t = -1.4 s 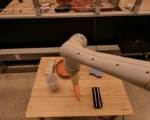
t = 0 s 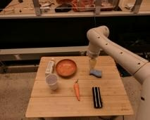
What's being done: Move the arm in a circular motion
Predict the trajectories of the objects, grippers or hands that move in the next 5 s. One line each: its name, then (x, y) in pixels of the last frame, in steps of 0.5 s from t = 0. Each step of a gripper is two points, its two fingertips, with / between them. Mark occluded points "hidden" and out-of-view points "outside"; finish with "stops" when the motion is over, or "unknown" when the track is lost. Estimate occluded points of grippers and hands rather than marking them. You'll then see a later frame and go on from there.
robot's right gripper: (91, 71)/(87, 58) (101, 75)/(99, 61) (109, 85)/(107, 69) (111, 94)/(108, 76) (100, 97)/(95, 78) (84, 95)/(77, 76) (75, 83)/(67, 67) (75, 71)/(67, 58) (85, 69)/(80, 57) (99, 72)/(95, 60) (113, 80)/(109, 67)

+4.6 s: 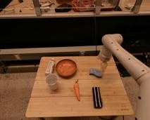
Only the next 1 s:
robot's right gripper: (101, 73)/(97, 61) (117, 83)/(112, 69) (135, 95)/(126, 78)

